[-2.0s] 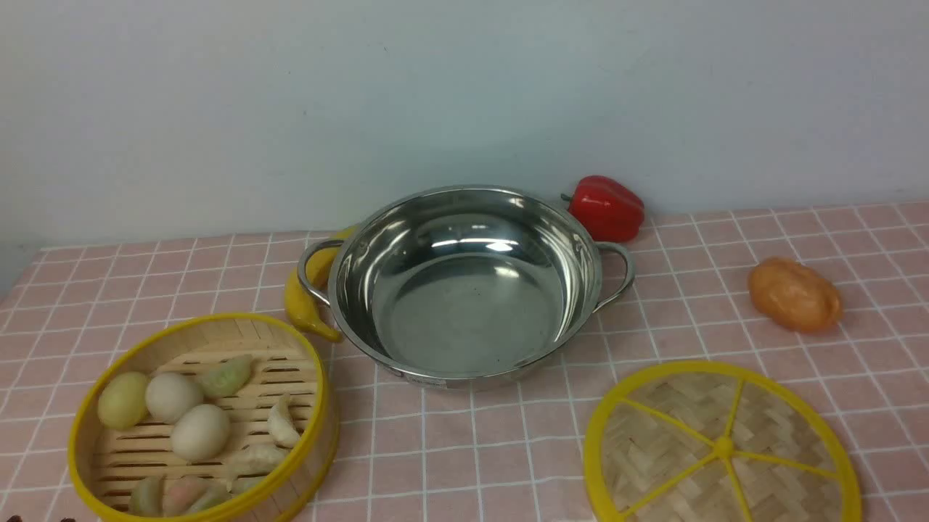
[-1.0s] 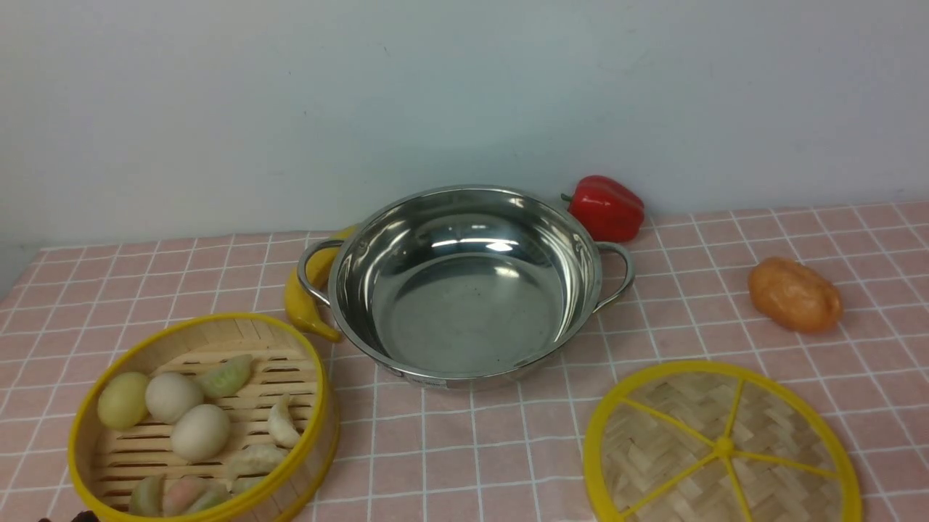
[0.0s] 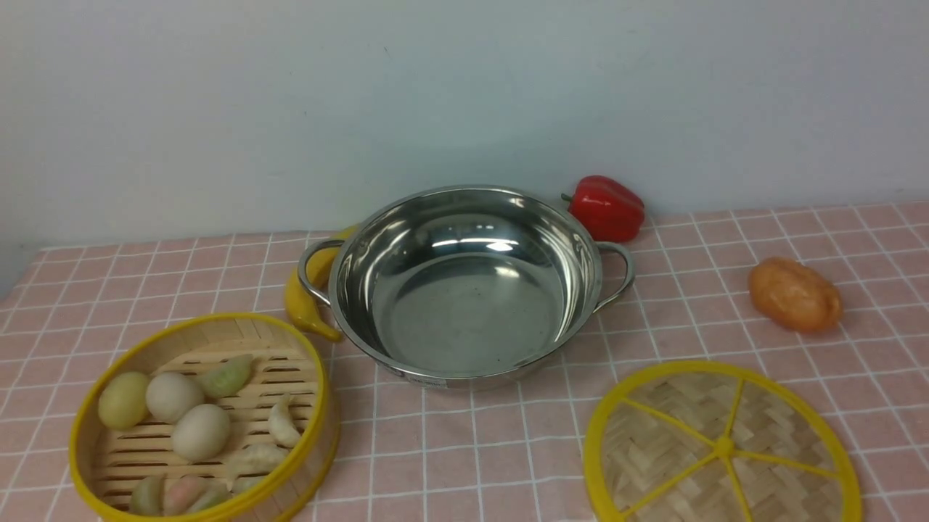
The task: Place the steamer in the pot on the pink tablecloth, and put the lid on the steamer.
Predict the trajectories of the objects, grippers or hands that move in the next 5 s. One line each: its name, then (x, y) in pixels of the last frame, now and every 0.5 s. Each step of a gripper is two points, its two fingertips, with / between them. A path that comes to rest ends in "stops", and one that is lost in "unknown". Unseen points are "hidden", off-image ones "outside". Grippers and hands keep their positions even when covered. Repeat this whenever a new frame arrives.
yellow-rimmed bamboo steamer with buns and dumplings: (205, 426) (205, 426) (205, 426) (205, 426) (198, 421) (163, 394) (129, 367) (162, 286) (396, 204) (460, 251) (461, 279)
robot's left gripper: outside (136, 270)/(171, 266) (35, 377)/(72, 362) (50, 436)/(87, 423) (53, 456)/(89, 446) (75, 468)/(82, 466) outside outside (305, 187)/(311, 187) (364, 239)/(369, 239) (369, 263)/(374, 264)
robot's right gripper: outside outside (910, 375)/outside (898, 370)/outside (890, 368)/(925, 366) (889, 367)/(924, 365) (888, 367)/(922, 364) (883, 368)/(917, 366) (872, 373)/(905, 373) (864, 374)/(897, 376) (861, 374)/(894, 376)

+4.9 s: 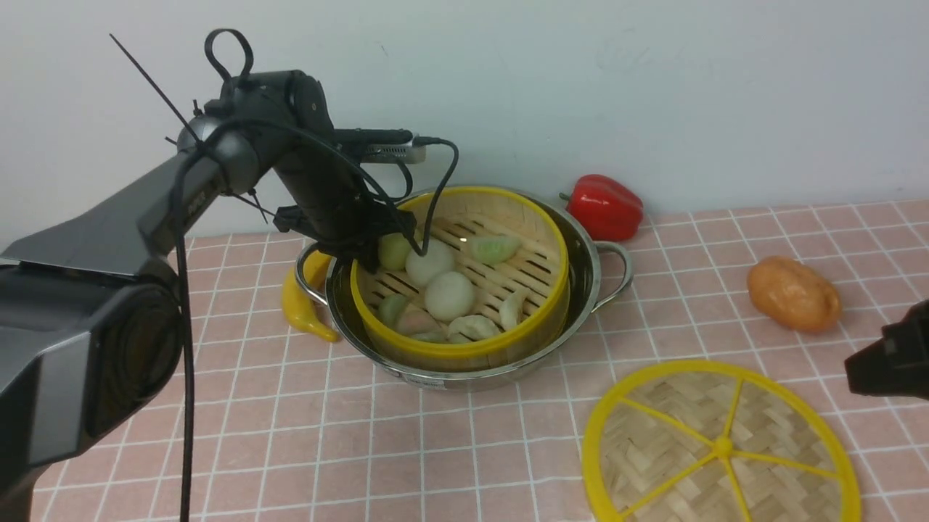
woven bamboo lid with yellow spokes: (721, 458) (721, 458) (721, 458) (721, 458) (721, 458) (721, 458) (698, 432) (579, 303) (472, 214) (472, 233) (472, 253)
robot's left gripper: (369, 264)/(374, 264) (365, 256)/(385, 257) (332, 69)/(367, 69) outside (87, 69)/(87, 69) (114, 277)/(114, 277) (114, 276)/(114, 277) (114, 277)/(114, 277) (118, 286)/(120, 286) (123, 295)/(126, 296) (119, 295)/(121, 296)
robot's right gripper: (861, 374)/(894, 376) (858, 385)/(890, 387) (733, 363)/(757, 365) (734, 353)/(766, 346) (721, 407)/(751, 400) (714, 429)/(743, 422) (725, 454)/(743, 450) (685, 276)/(705, 272) (470, 181)/(486, 177) (470, 207)/(485, 203) (472, 225)/(487, 220)

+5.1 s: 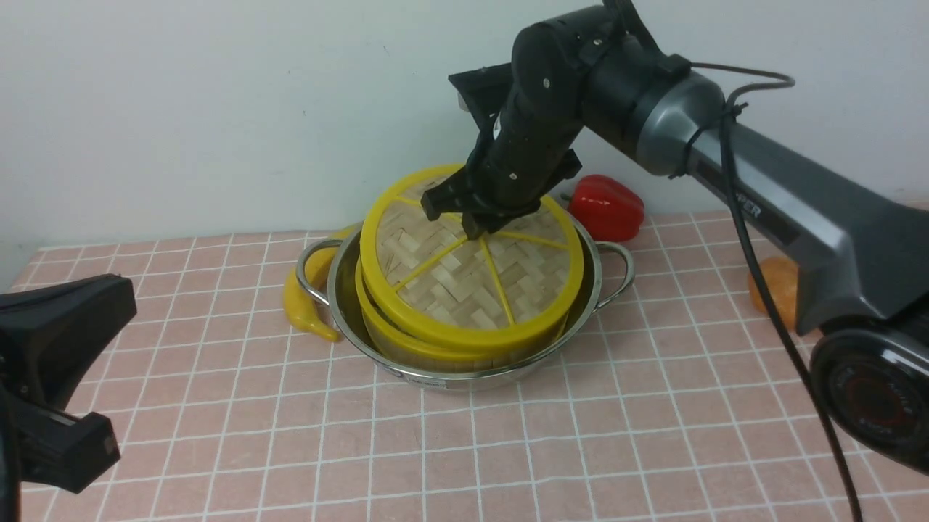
robot's right gripper: (471, 227)/(486, 223) (462, 241)/(477, 237) (459, 237)/(473, 232) (456, 237)/(470, 232) (451, 236)/(465, 231) (453, 236)/(467, 231) (453, 235)/(467, 230) (454, 233)/(468, 228) (451, 232)/(465, 227) (446, 234)/(460, 229) (441, 237)/(464, 229)

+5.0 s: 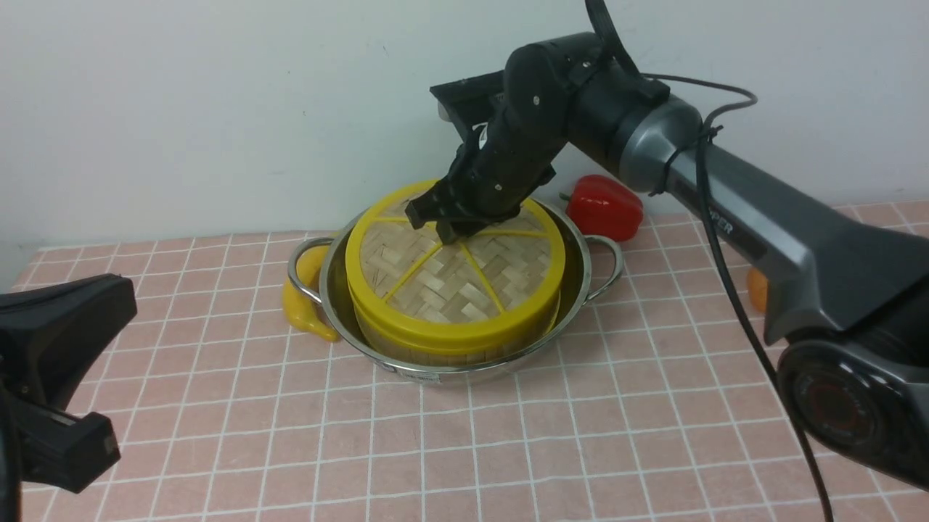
robot's left gripper: (118, 295)/(122, 297) (116, 294)/(122, 296) (82, 240)/(90, 242) (79, 239)/(93, 242) (82, 245)/(101, 250) (81, 246)/(104, 253) (79, 246)/(106, 253) (77, 245)/(109, 254) (80, 245)/(115, 255) outside/(9, 419) (21, 514)/(66, 521)
robot's right gripper: (441, 237)/(464, 229) (451, 158)/(492, 144) outside (779, 218)/(779, 218) (787, 276)/(790, 275) (882, 233)/(891, 230) outside outside outside stops

